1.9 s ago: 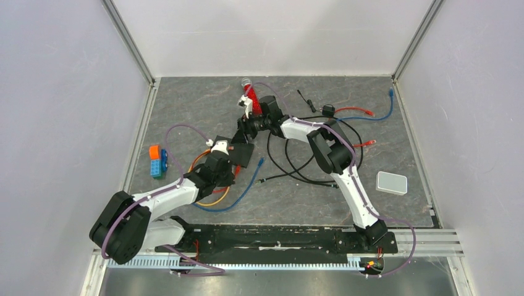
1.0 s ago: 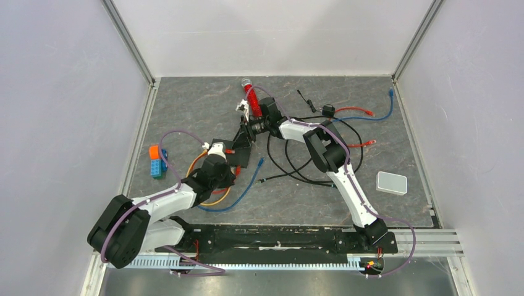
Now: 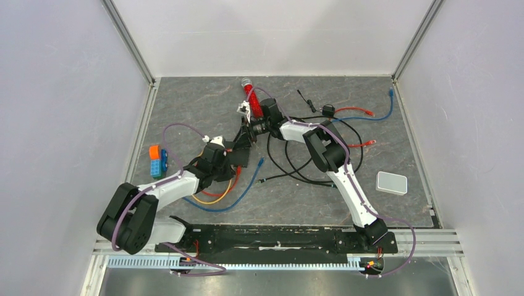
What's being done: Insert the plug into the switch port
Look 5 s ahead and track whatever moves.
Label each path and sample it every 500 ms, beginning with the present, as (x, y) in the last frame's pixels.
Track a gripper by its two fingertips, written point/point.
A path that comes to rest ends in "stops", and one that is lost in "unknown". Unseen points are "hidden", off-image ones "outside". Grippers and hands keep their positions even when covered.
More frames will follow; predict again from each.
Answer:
black network switch: (229, 154) (241, 155) (247, 155) (249, 153) stops
yellow ethernet cable: (208, 181) (218, 181) (223, 181) (225, 179) (225, 179) (224, 181) (220, 185) (228, 190) (231, 190) (231, 187) (231, 178)
red ethernet cable: (215, 174) (226, 174) (232, 174) (234, 172) stops
robot's left gripper: (233, 173)/(233, 173) (246, 176)/(246, 176) (250, 174)/(250, 174) (253, 171)/(253, 171) (251, 172)/(254, 171) (249, 174)/(251, 174) (243, 183)/(243, 183) (254, 189)/(254, 189) (260, 189)/(260, 189) (259, 187)/(260, 188) (257, 172)/(260, 174)
robot's right gripper: (233, 149)/(233, 144) (246, 151)/(247, 147) (250, 150)/(252, 146) (252, 148)/(254, 144) (253, 146)/(257, 142) (254, 145)/(258, 142) (258, 144)/(264, 140) (260, 173)/(262, 165) (260, 183)/(259, 176) (260, 181)/(259, 180) (258, 168)/(258, 168)

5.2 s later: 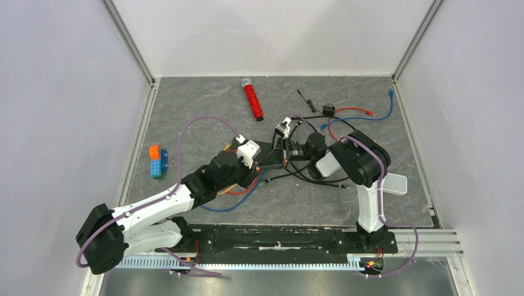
yellow ethernet cable: (232, 174) (232, 174) (232, 174) (232, 174) (225, 184) (221, 183) (220, 180) (222, 178) (223, 177) stops
robot's left gripper: (255, 169)/(258, 172) (252, 168)/(256, 172) (254, 168)/(256, 169) (255, 170)/(255, 170) (249, 187)/(249, 187) (245, 182)/(245, 182) (248, 177)/(248, 177) (250, 174)/(250, 174) (252, 173)/(252, 173) (255, 171)/(255, 171) (256, 170)/(256, 170)
robot's right gripper: (259, 165)/(259, 166) (259, 165)/(259, 165) (259, 164)/(259, 164) (260, 163)/(260, 164) (267, 151)/(270, 151) (261, 134)/(267, 130) (254, 142)/(259, 137) (252, 146)/(256, 142) (253, 147)/(256, 143) (254, 147)/(257, 143) (258, 149)/(261, 144)

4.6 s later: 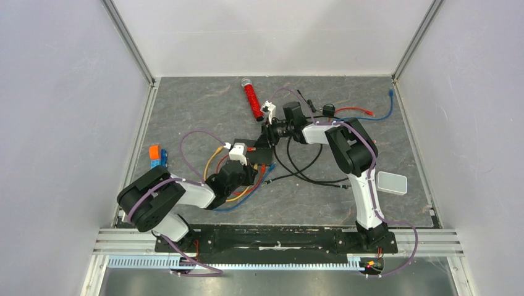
black network switch: (253, 152) (254, 153) (253, 153) (252, 154) (251, 155) (252, 154) (247, 150) (244, 148) stops
yellow ethernet cable: (227, 177) (227, 177) (227, 177) (226, 177) (225, 177) (225, 177) (221, 174) (218, 171) stops
red ethernet cable: (238, 172) (239, 172) (238, 173) (237, 174) (235, 174) (235, 173) (230, 169) (227, 167) stops
robot's left gripper: (256, 170)/(256, 170) (256, 170)/(256, 170) (254, 171)/(254, 171) (254, 172)/(254, 172) (251, 173)/(251, 173) (251, 171)/(251, 171) (245, 167)/(245, 167) (239, 164)/(240, 164) (235, 150)/(250, 151) (219, 150)/(237, 152) (213, 158)/(231, 162)
robot's right gripper: (254, 147)/(257, 143) (257, 148)/(260, 144) (254, 152)/(256, 147) (252, 152)/(255, 147) (251, 154)/(254, 148) (253, 151)/(257, 146) (246, 144)/(250, 141) (244, 137)/(250, 135) (258, 121)/(266, 118) (276, 160)/(287, 157) (272, 166)/(283, 165)

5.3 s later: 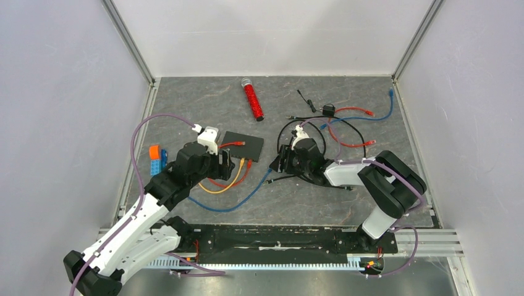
blue ethernet cable: (235, 201) (234, 202) (234, 202) (234, 202) (232, 202) (230, 200) (229, 199) (225, 191) (217, 180) (213, 180) hidden
robot's left gripper: (216, 160)/(233, 164) (232, 168)/(244, 172) (257, 169)/(267, 174) (264, 173)/(268, 175) (269, 174)/(269, 174) (260, 176)/(260, 176) (264, 181)/(264, 181) (254, 167)/(254, 167) (244, 150)/(244, 150) stops
robot's right gripper: (271, 165)/(281, 165) (270, 163)/(271, 163) (271, 162)/(272, 163) (273, 165)/(274, 165) (276, 154)/(282, 156) (281, 168)/(283, 150) (273, 165)/(270, 150) (276, 181)/(266, 156) (267, 153)/(271, 129) (255, 128)/(261, 124) (246, 140)/(249, 139)

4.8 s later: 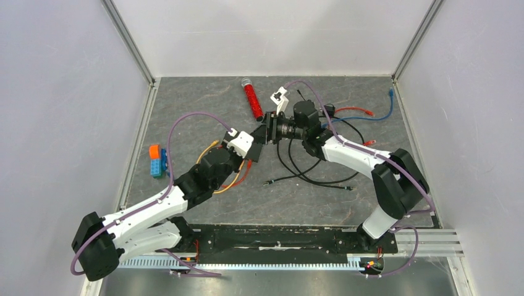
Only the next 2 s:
blue ethernet cable: hidden (220, 182) (230, 196) (239, 204) (239, 204)
robot's left gripper: (242, 147)/(242, 147) (240, 147)/(242, 148) (246, 155)/(255, 163) (257, 159)/(261, 163) (263, 163)/(265, 166)
robot's right gripper: (247, 138)/(253, 136) (247, 139)/(247, 139) (260, 149)/(259, 149) (262, 156)/(262, 156) (262, 157)/(262, 156)

